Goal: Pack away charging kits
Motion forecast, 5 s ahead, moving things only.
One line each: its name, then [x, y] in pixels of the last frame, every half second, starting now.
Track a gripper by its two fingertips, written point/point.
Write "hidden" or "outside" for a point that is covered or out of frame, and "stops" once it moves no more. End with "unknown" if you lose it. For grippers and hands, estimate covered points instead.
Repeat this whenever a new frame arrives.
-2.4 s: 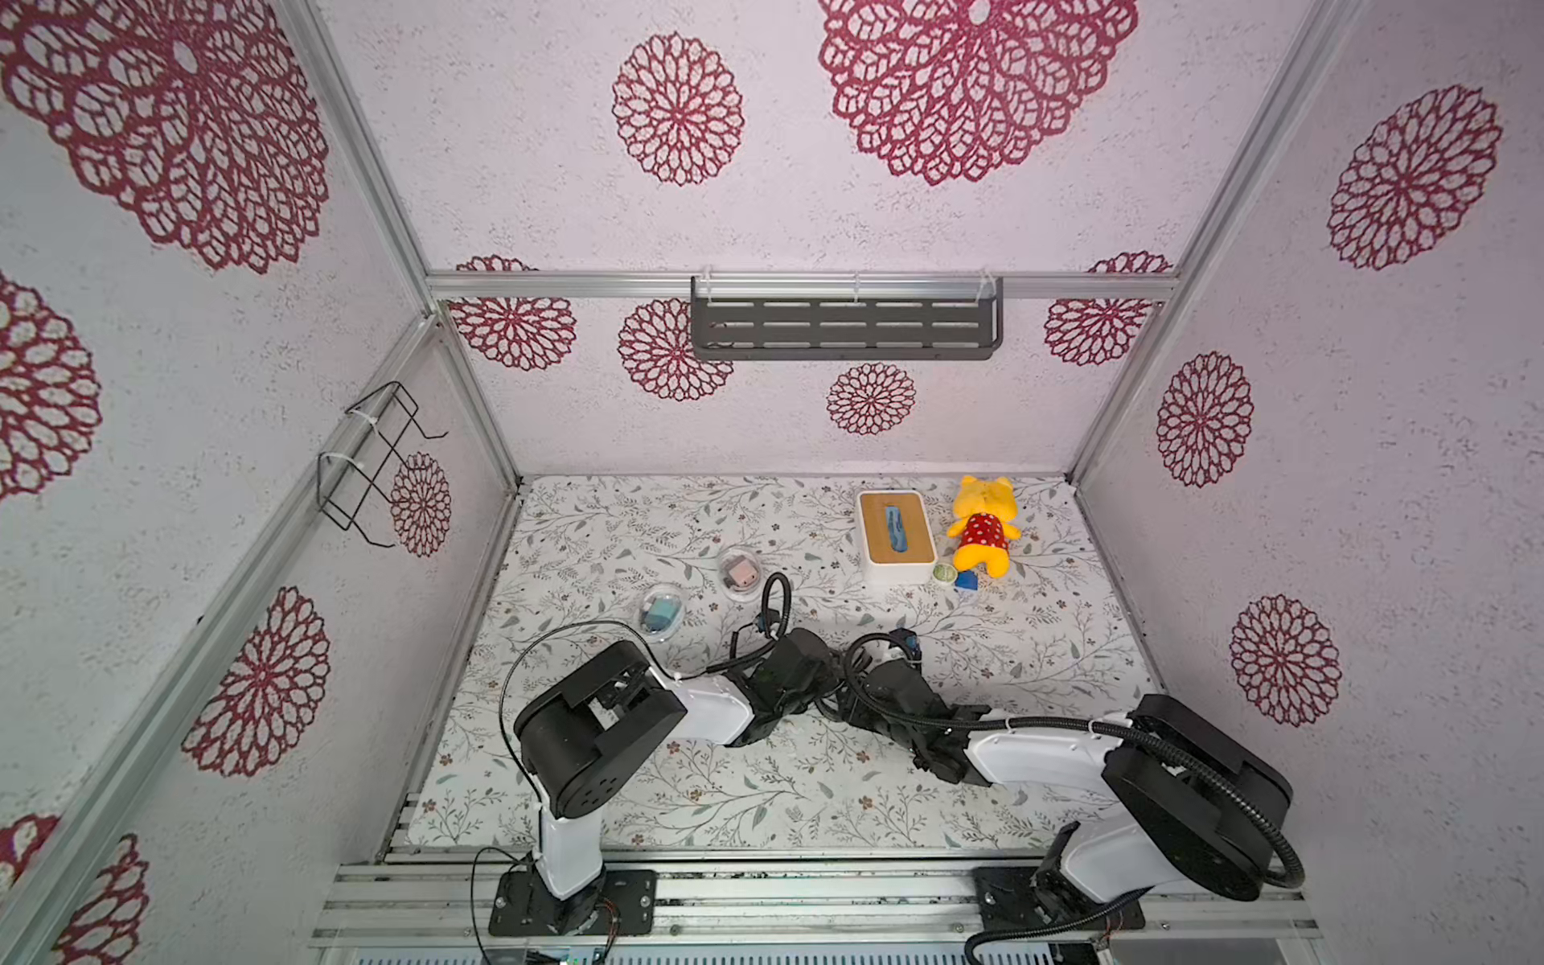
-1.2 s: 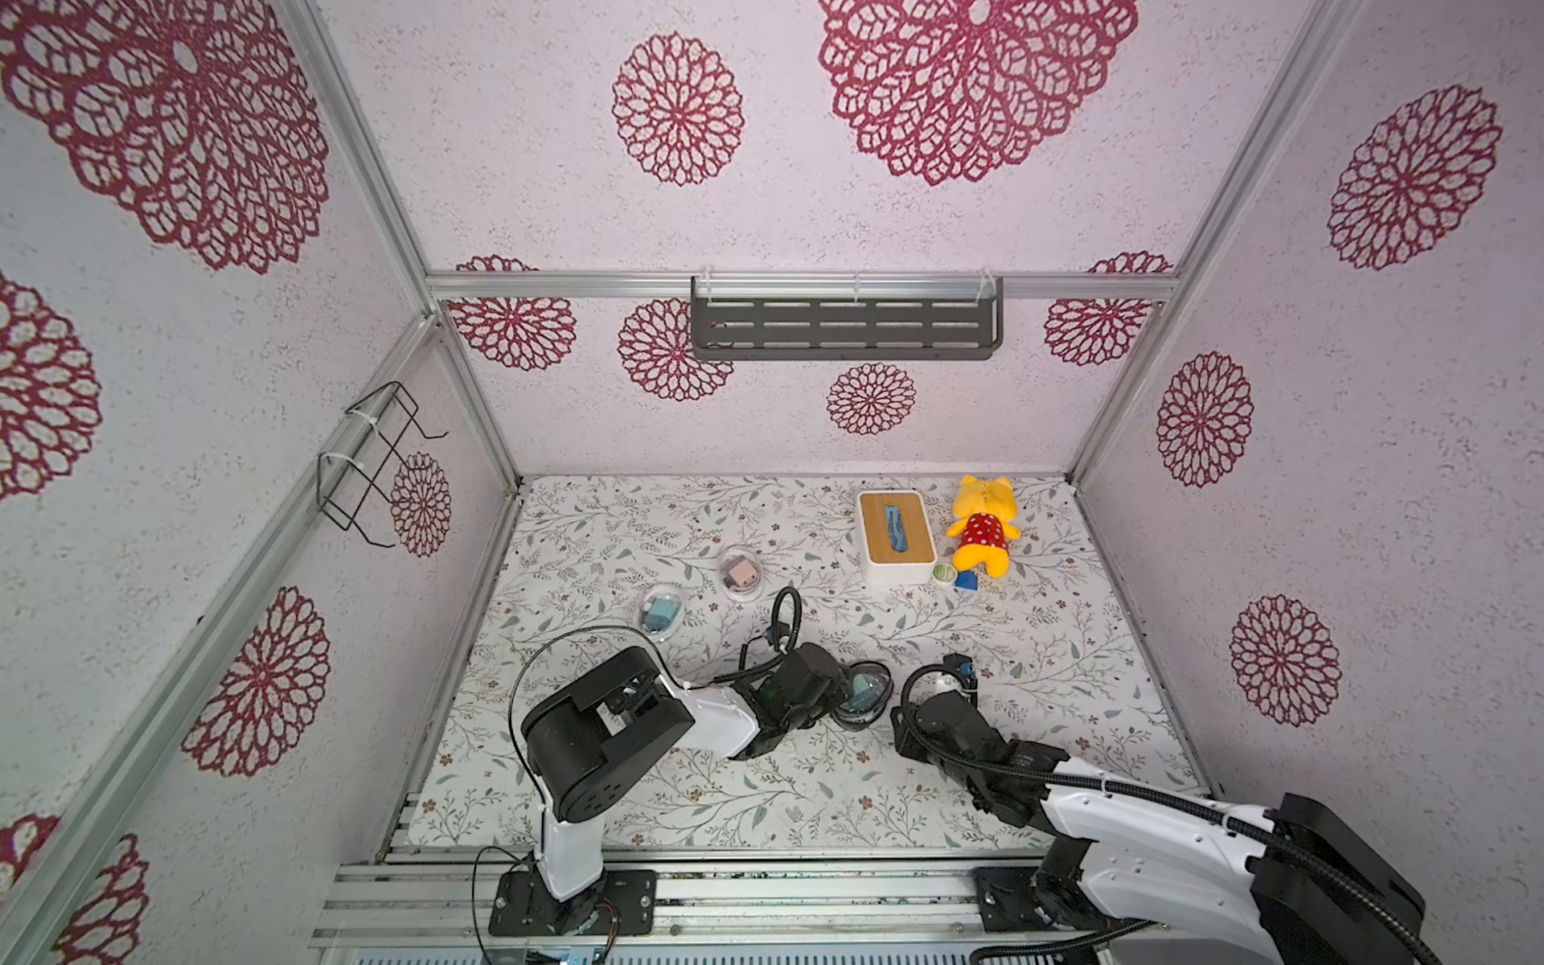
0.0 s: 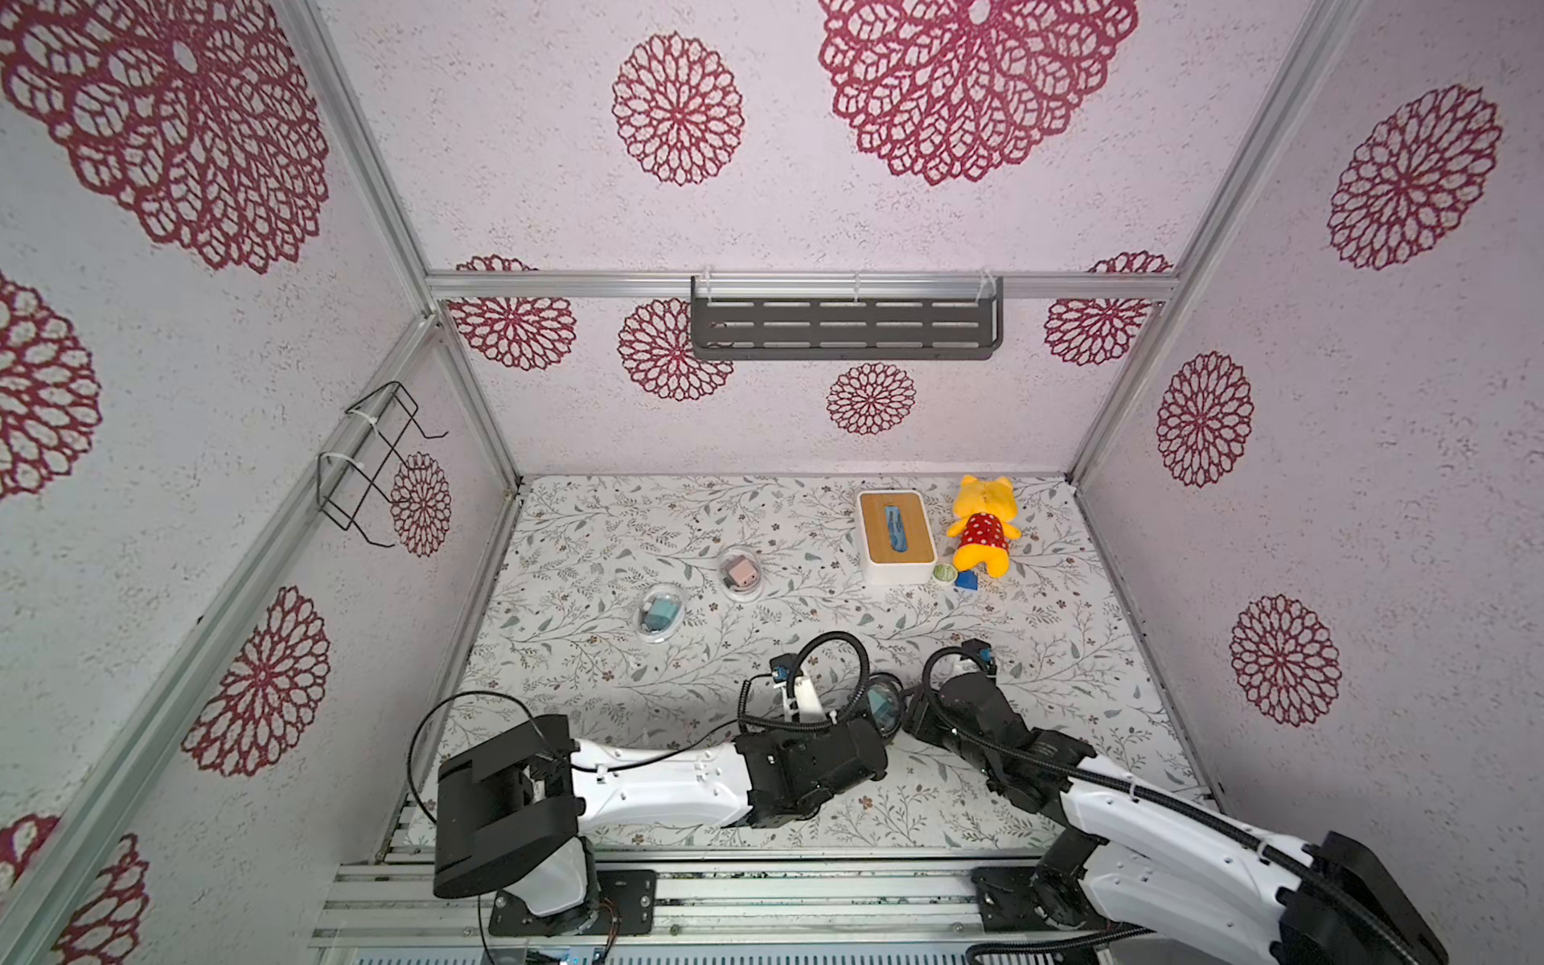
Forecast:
black zip pouch with clear lid and teal charger: [881, 707] [881, 705] [876, 704] [873, 704] [873, 703] [873, 700] [873, 698] [871, 697] [852, 656] [827, 604] [832, 586]
robot's left gripper: [806, 715]/[864, 696] [783, 698]/[846, 677] [812, 692]/[864, 672] [821, 701]/[872, 679] [830, 695]/[878, 669] [847, 688]/[888, 661] [860, 692]/[892, 667] [871, 694]/[889, 679] [868, 693]/[879, 683] [827, 600]/[843, 592] [828, 563]/[853, 561]
robot's right gripper: [900, 697]/[932, 709] [904, 709]/[919, 714] [896, 708]/[910, 712] [893, 706]/[901, 708] [896, 705]/[902, 707] [896, 705]/[902, 707] [891, 703]/[898, 706] [888, 701]/[896, 704] [888, 699]/[911, 707] [881, 671]/[903, 673] [826, 679]/[841, 666]

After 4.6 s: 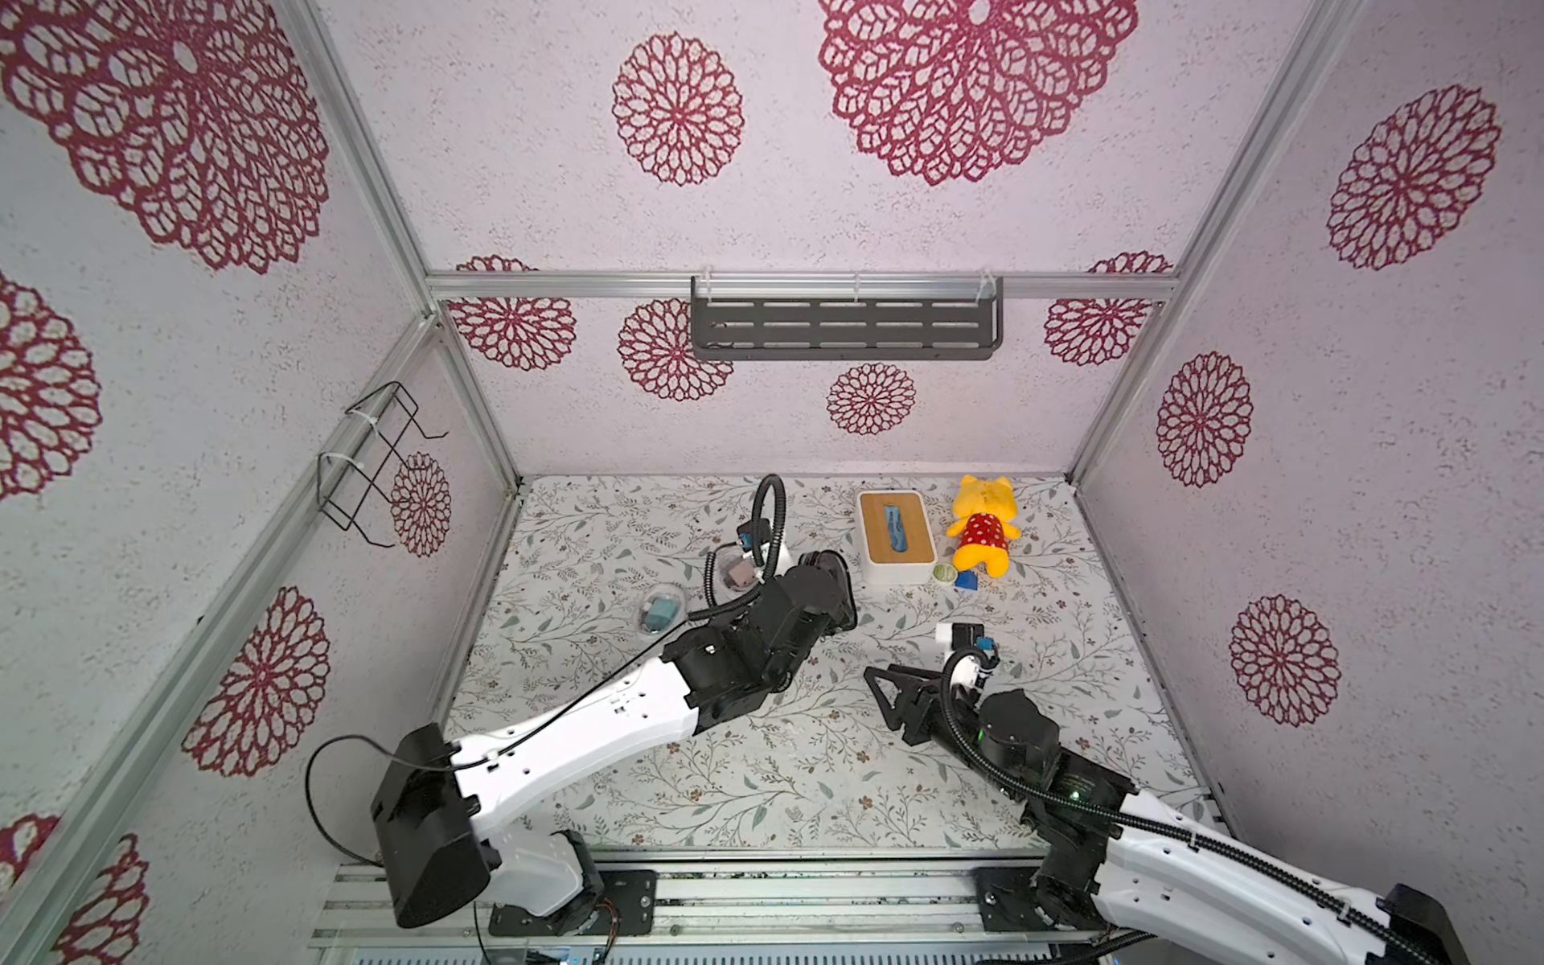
robot's right gripper: [864, 673]/[886, 670] [823, 683]/[836, 668] [823, 687]/[836, 667] [809, 665]/[819, 652] [802, 665]/[813, 654] [802, 661]/[806, 656] [804, 669]/[805, 668] [797, 675]/[807, 664] stops

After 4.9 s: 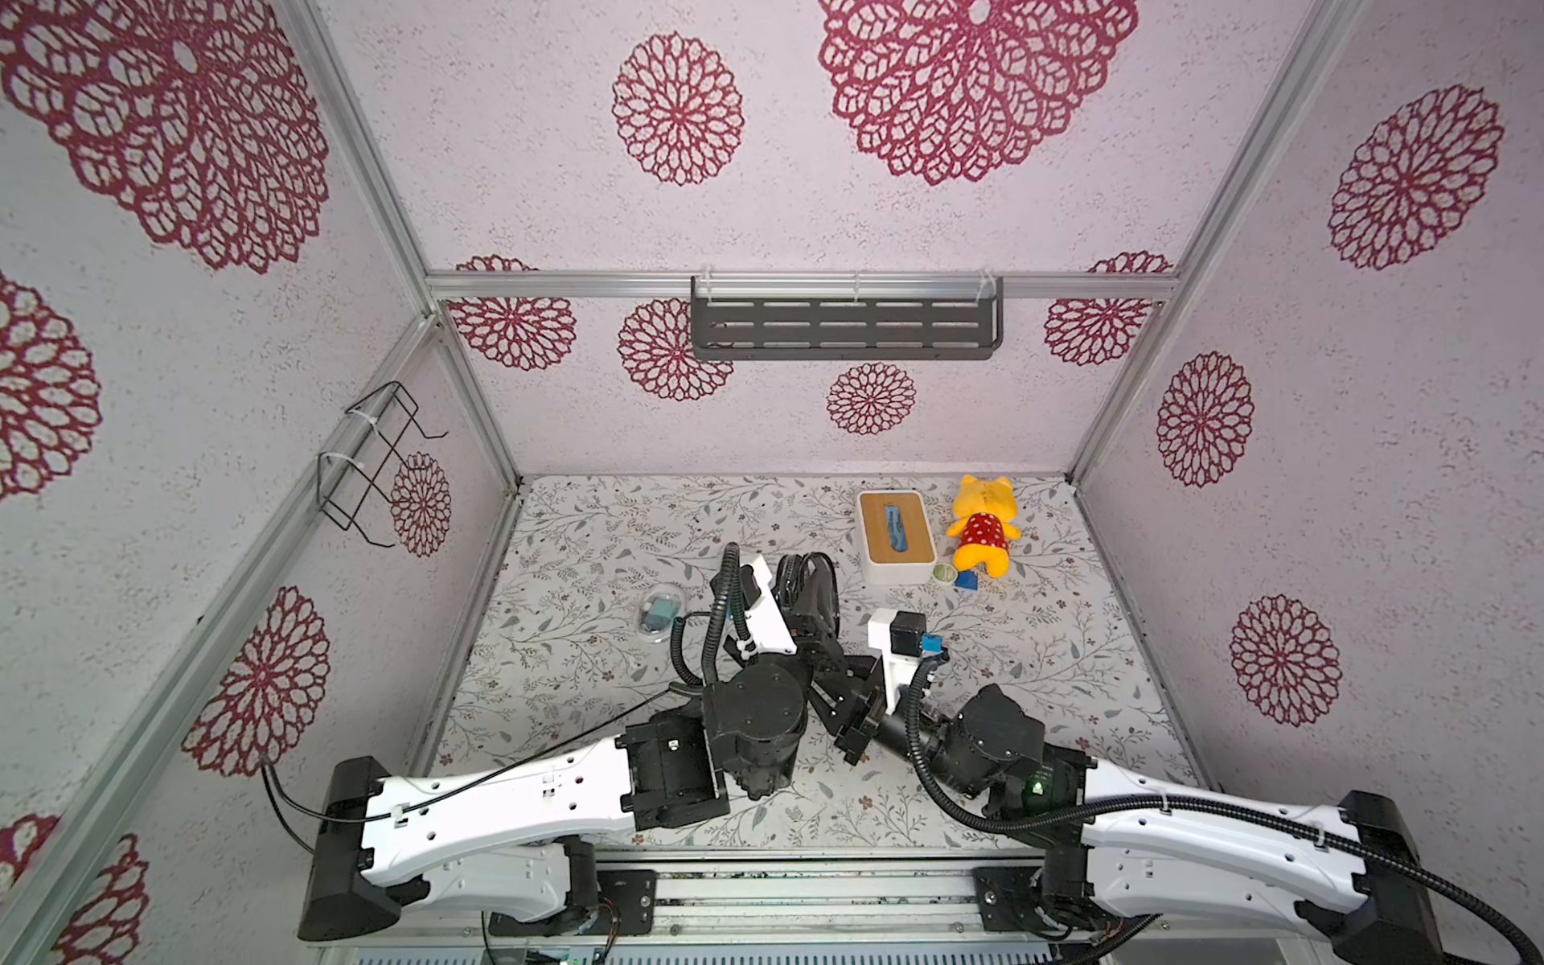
black zip pouch with clear lid and teal charger: [806, 598] [813, 598] [811, 611] [795, 637] [764, 636] [766, 643] [779, 655] [793, 662] [806, 666] [814, 674] [823, 675]
robot's left gripper: [798, 578]/[823, 576] [805, 579]/[830, 577] [799, 584]/[823, 582] [787, 612]/[808, 611] [752, 608]/[772, 604] [755, 615]/[772, 611] [778, 639]/[793, 635] [796, 640]/[813, 638] [805, 649]/[822, 649] [817, 661]/[836, 664] [828, 663]/[847, 667]
robot's right gripper: [787, 669]/[794, 659] [795, 665]/[797, 662] [801, 668]/[802, 667] [803, 692]/[804, 691] [780, 693]/[781, 691] [796, 657]/[797, 656] [808, 638]/[810, 637] [820, 622]/[822, 621] [829, 622]/[831, 620] [842, 640]/[843, 638] [849, 630]/[851, 628]

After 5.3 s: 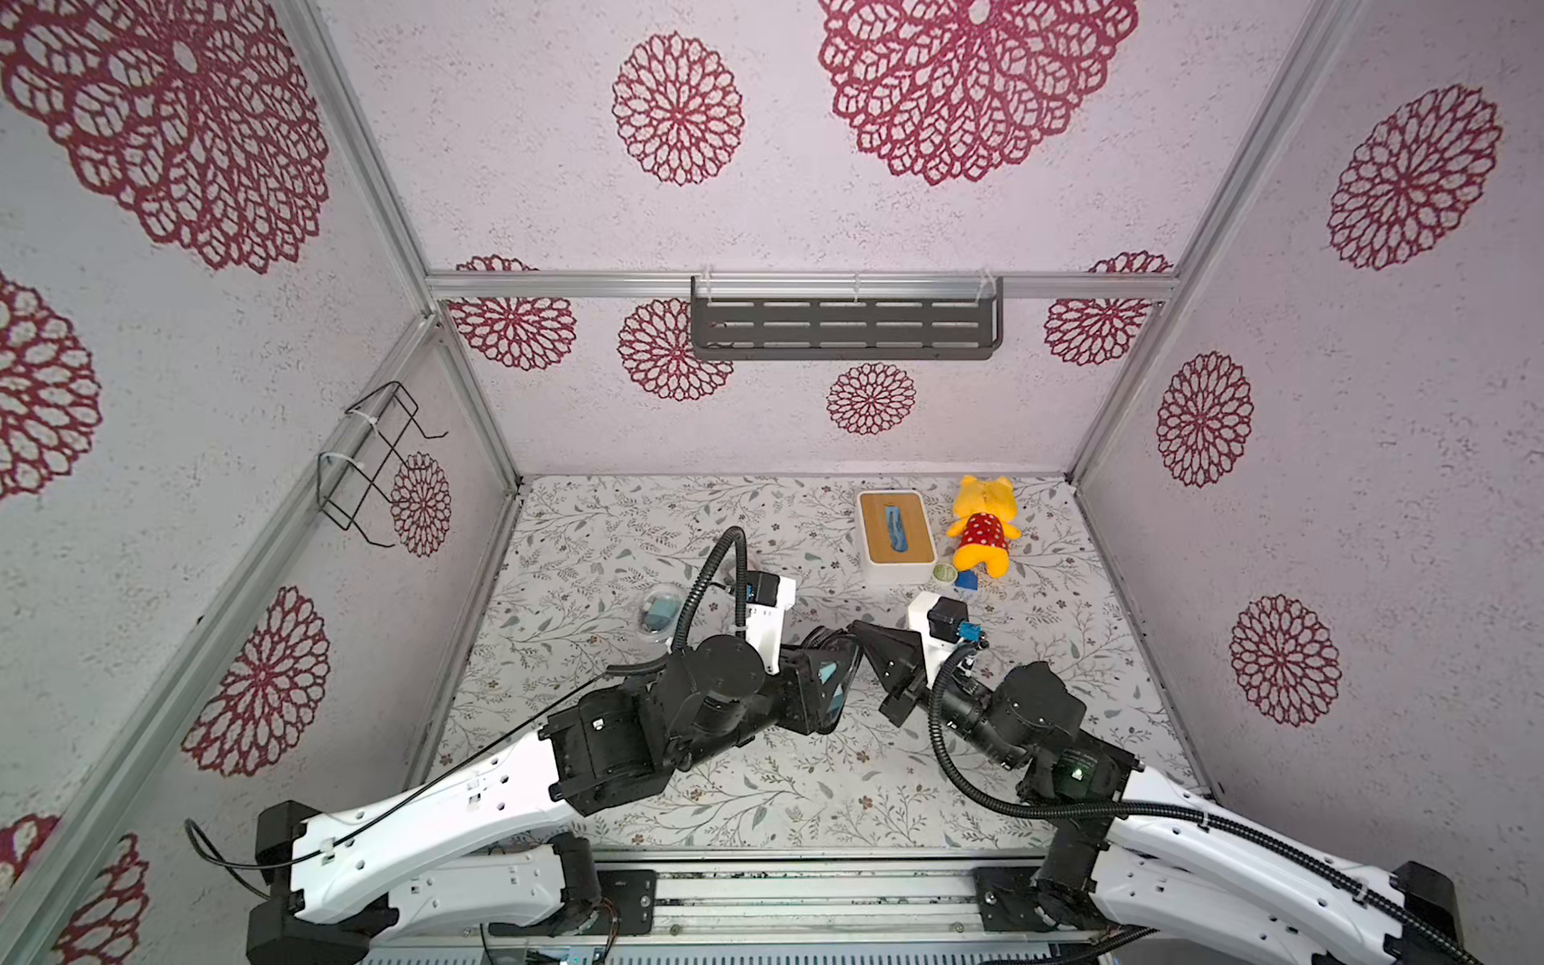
black zip pouch with clear lid and teal charger: [827, 675] [845, 653] [861, 633] [873, 622] [871, 627] [859, 625] [846, 626] [836, 639] [817, 657] [797, 669] [788, 671]
robot's left gripper: [833, 662]/[853, 666] [843, 646]/[864, 652] [871, 635]/[921, 649] [887, 636]/[935, 650] [886, 639]/[925, 647] [867, 629]/[891, 633] [853, 635]/[873, 638] [845, 660]/[866, 660] [834, 672]/[857, 673] [790, 687]/[813, 691] [778, 690]/[804, 697]
robot's right gripper: [850, 626]/[852, 625] [849, 616]/[851, 615] [874, 591]/[875, 590] [891, 585]/[892, 585] [900, 592]/[900, 592] [890, 598]/[891, 598] [881, 601]/[883, 601] [876, 607]/[878, 606] [861, 606]/[863, 604] [843, 638]/[844, 635] [824, 637]/[825, 634]

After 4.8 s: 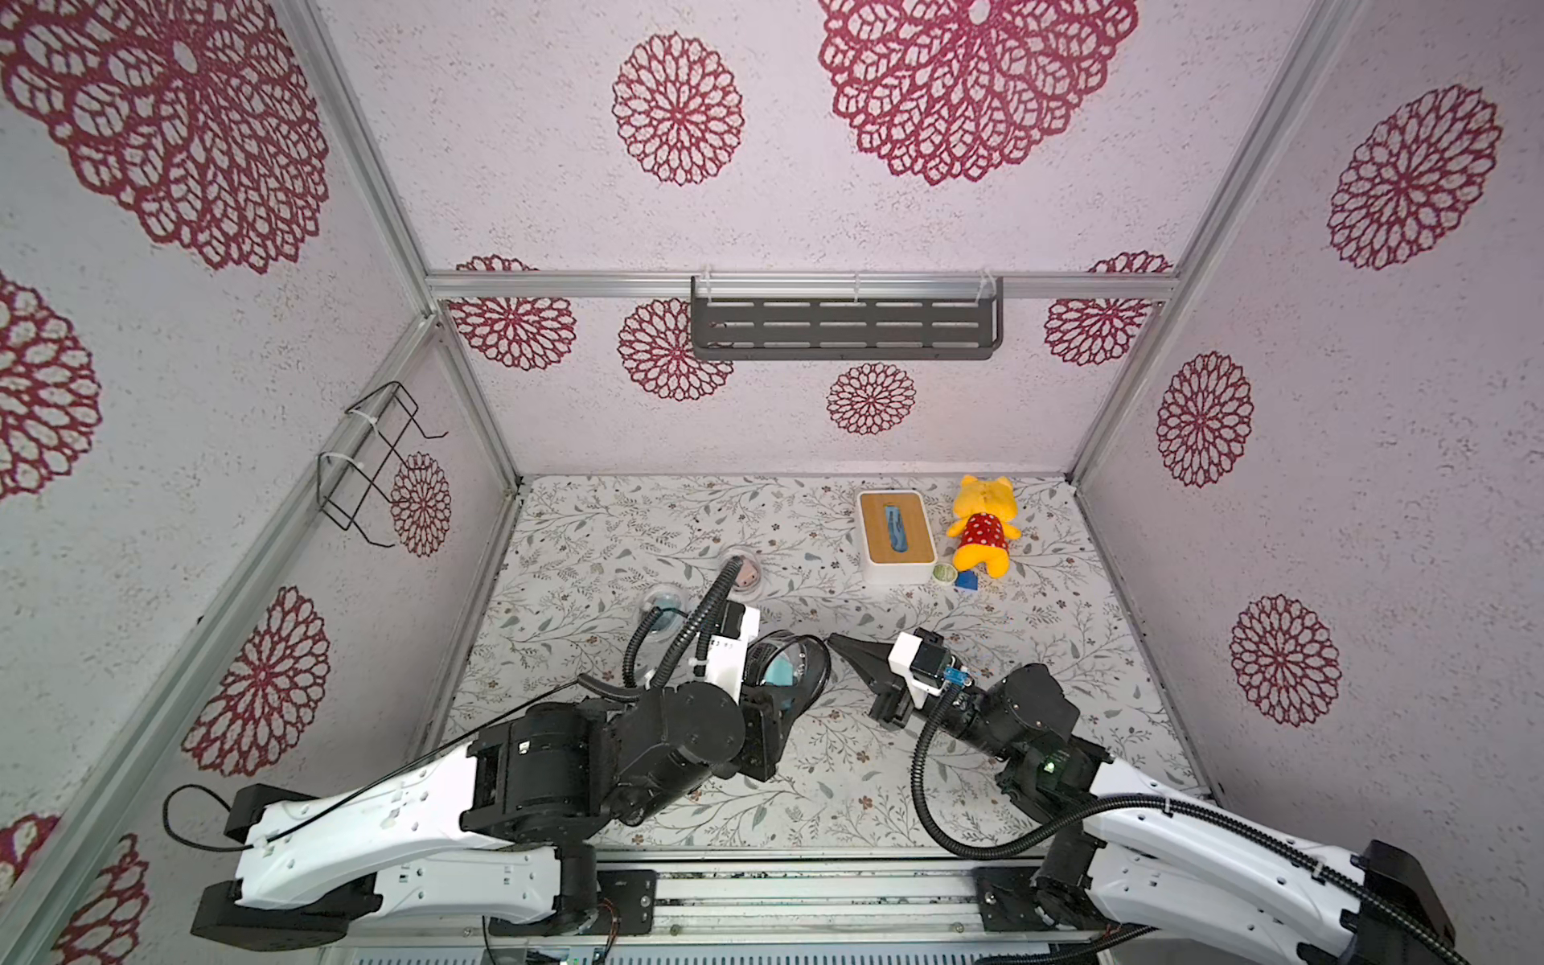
black zip pouch with clear lid and teal charger: [787, 673] [791, 668] [808, 666] [803, 661] [811, 659] [788, 650] [787, 638] [811, 627] stops
robot's left gripper: [779, 689]/[804, 696] [780, 684]/[806, 691] [799, 686]/[825, 695] [797, 685]/[823, 693] [806, 682]/[831, 690] [781, 671]/[805, 672] [817, 639]/[834, 628] [811, 645]/[829, 625] [720, 666]/[763, 623] [564, 642]/[628, 611] [499, 650]/[559, 618]
robot's right gripper: [828, 639]/[830, 637] [823, 633]/[825, 630] [822, 631]/[824, 628] [825, 610]/[827, 607] [821, 604]/[823, 602] [837, 591]/[876, 554] [941, 601]/[1005, 605] [942, 629]/[1002, 637] [931, 608]/[996, 615] [972, 615]/[1037, 620] [1022, 613]/[1087, 635]

